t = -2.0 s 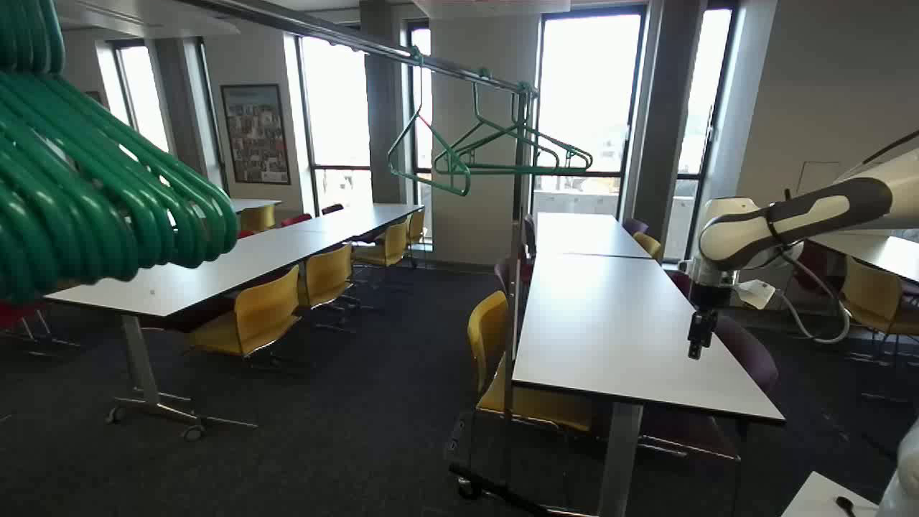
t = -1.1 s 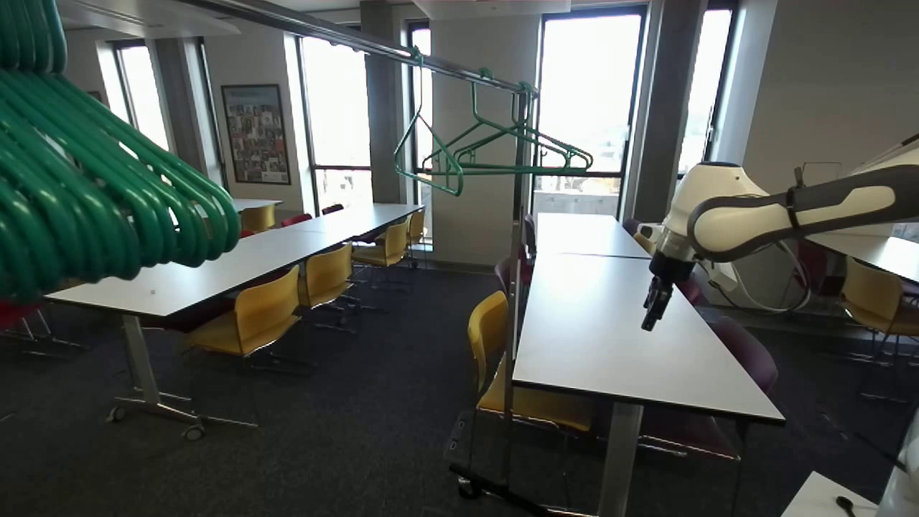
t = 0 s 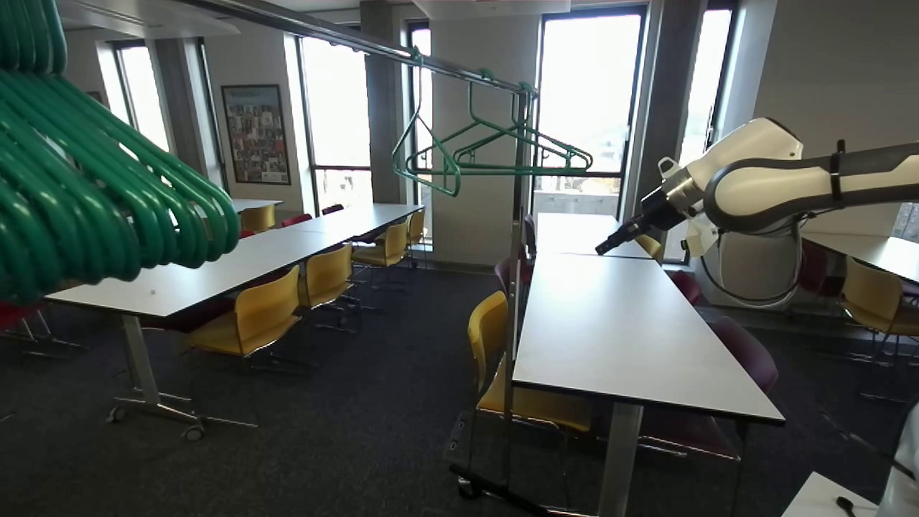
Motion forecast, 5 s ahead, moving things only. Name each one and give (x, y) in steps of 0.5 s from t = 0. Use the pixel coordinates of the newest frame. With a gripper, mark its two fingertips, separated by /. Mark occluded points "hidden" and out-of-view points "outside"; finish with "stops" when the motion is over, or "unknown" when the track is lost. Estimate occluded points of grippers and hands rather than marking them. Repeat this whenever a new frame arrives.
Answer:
gripper: (613, 243)/(597, 252) (602, 206)/(586, 217) (611, 168)/(594, 180) (618, 159)/(601, 170) (614, 132)/(598, 144) (604, 134)/(589, 141) (584, 146)/(572, 149) (588, 144)/(576, 146) (599, 148)/(588, 157) (590, 141)/(582, 150) (582, 126)/(579, 130)

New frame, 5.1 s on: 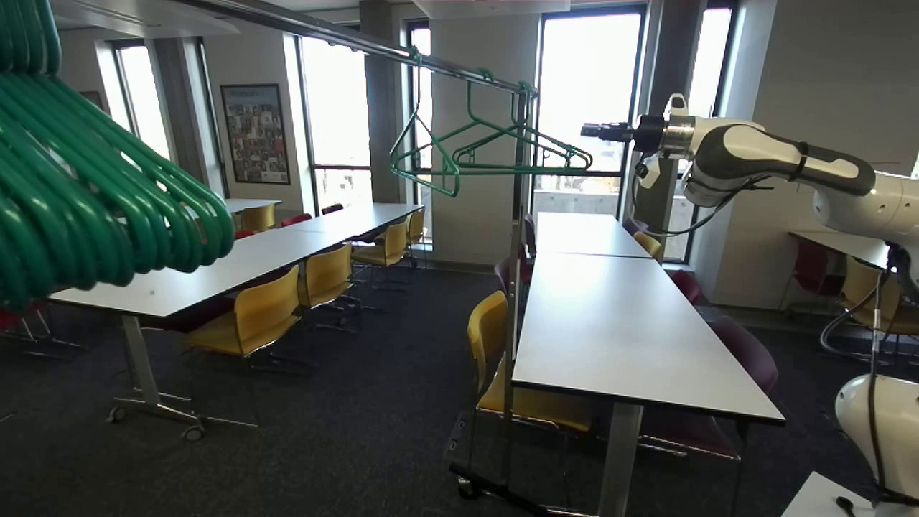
green plastic hanger: (481, 138) (481, 138) (481, 138) (481, 138) (482, 135) (482, 125) (482, 115) (484, 120) (486, 144) (491, 168) (534, 194)
gripper: (582, 127)/(579, 131) (577, 139)/(577, 144) (574, 156)/(575, 161) (563, 160)/(564, 165) (561, 162)/(561, 163) (563, 160)/(563, 160) (571, 130)/(571, 131) (564, 107)/(564, 108) (553, 129)/(553, 130) (563, 153)/(563, 154) (602, 184)/(601, 185)

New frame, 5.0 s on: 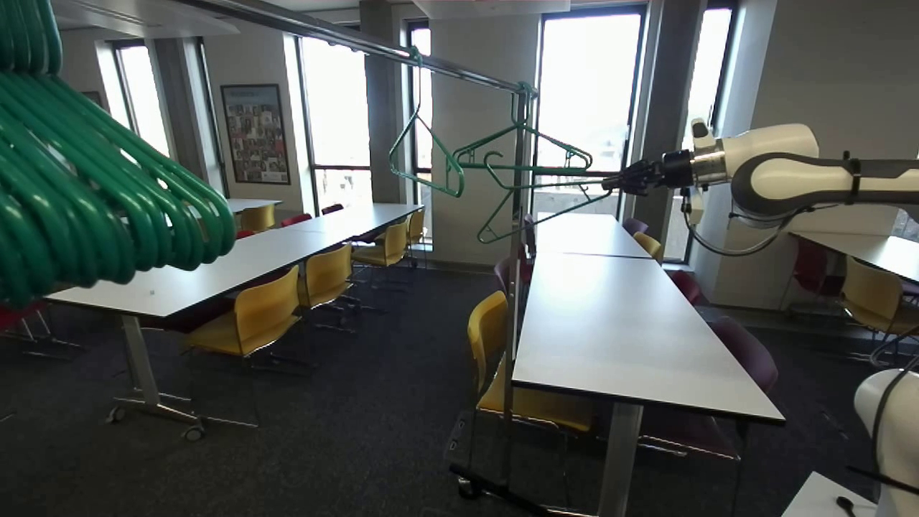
green plastic hanger: (534, 194) (568, 228) (597, 255) (622, 268) (627, 273) (625, 271) (618, 262) (604, 253) (594, 249) (602, 282) (600, 295)
gripper: (602, 184)/(601, 185) (637, 206)/(637, 208) (661, 234)/(661, 237) (677, 240)/(678, 242) (672, 248)/(673, 250) (660, 252)/(662, 255) (649, 252)/(650, 255) (630, 239)/(631, 241) (627, 240)/(627, 243) (632, 273)/(632, 275) (630, 274)/(630, 277)

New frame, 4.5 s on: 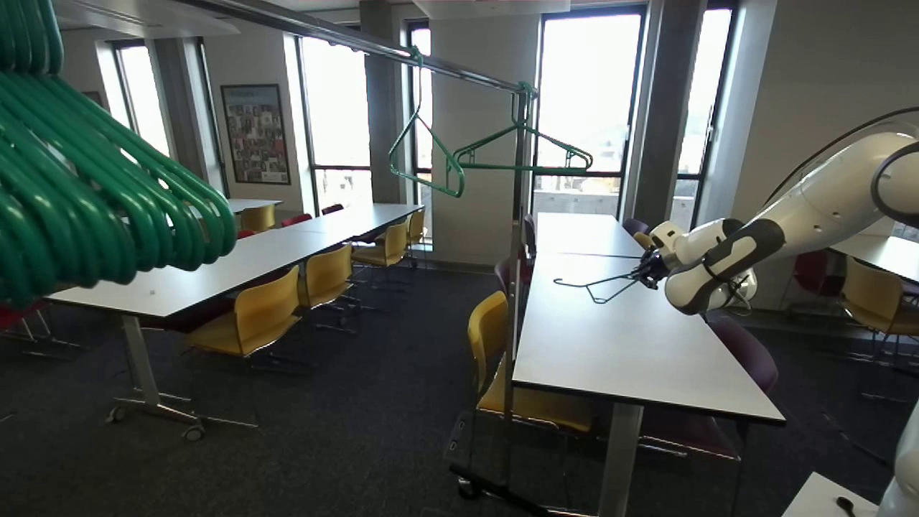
green plastic hanger: (603, 284) (600, 296) (607, 312) (620, 331) (617, 343) stops
gripper: (632, 272)/(632, 275) (630, 276)/(630, 278) (635, 306)/(635, 308) (637, 326)/(637, 329) (635, 363)/(638, 370) (617, 359)/(623, 379) (617, 333)/(621, 355) (625, 324)/(625, 347) (606, 332)/(605, 354) (589, 330)/(592, 352) (586, 325)/(590, 350)

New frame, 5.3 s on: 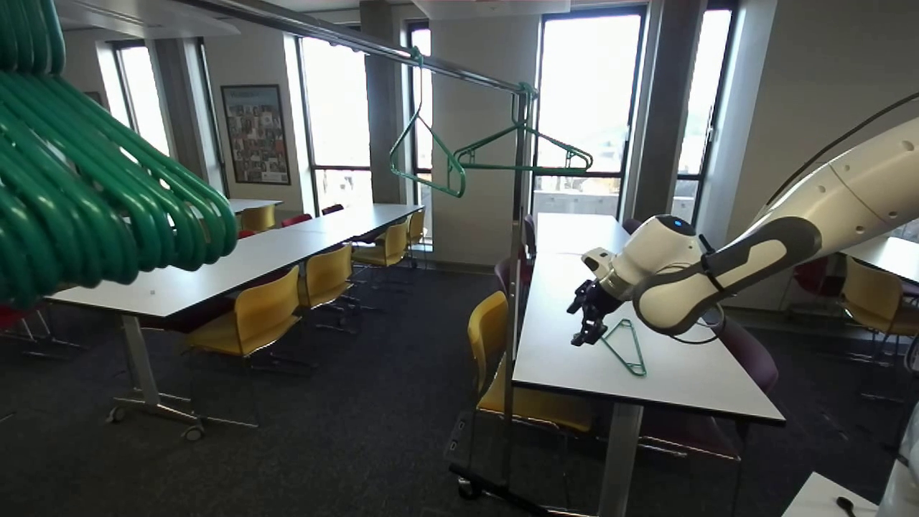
gripper: (569, 313)/(574, 342) (520, 305)/(519, 340) (497, 286)/(492, 321) (529, 188)/(517, 214) (528, 186)/(516, 212) (500, 185)/(492, 209) (477, 198)/(468, 222) (465, 199)/(448, 223) (458, 157)/(440, 186) (476, 148)/(456, 181) (492, 162)/(470, 196)

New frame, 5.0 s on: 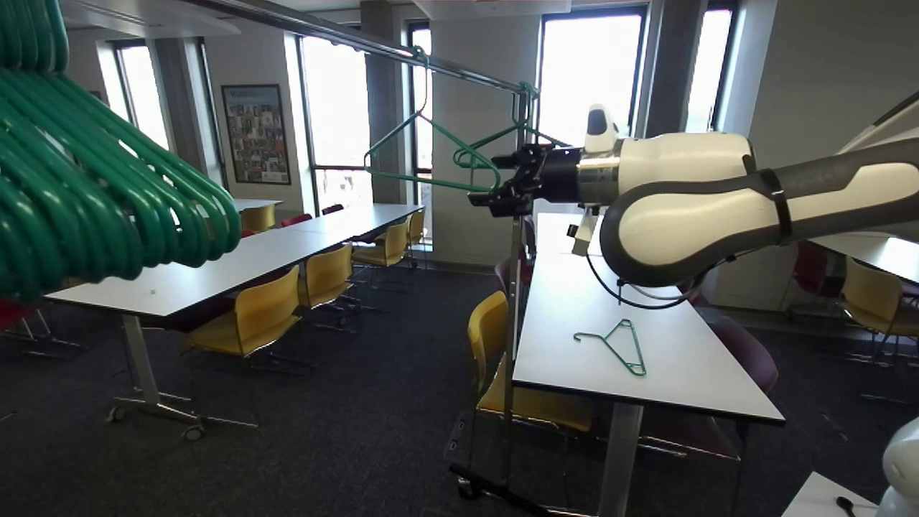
green plastic hanger: (429, 139) (429, 138) (429, 138) (427, 138) (425, 138) (424, 138) (427, 138) (437, 134) (437, 118) (465, 93) (503, 175)
gripper: (492, 162)/(470, 196) (508, 146)/(482, 174) (521, 131)/(501, 140) (509, 170)/(492, 175) (518, 199)/(498, 213) (531, 182)/(513, 195) (522, 172)/(516, 176) (526, 169)/(525, 170) (531, 156)/(530, 157) (560, 134)/(559, 135) (588, 198)/(587, 200)

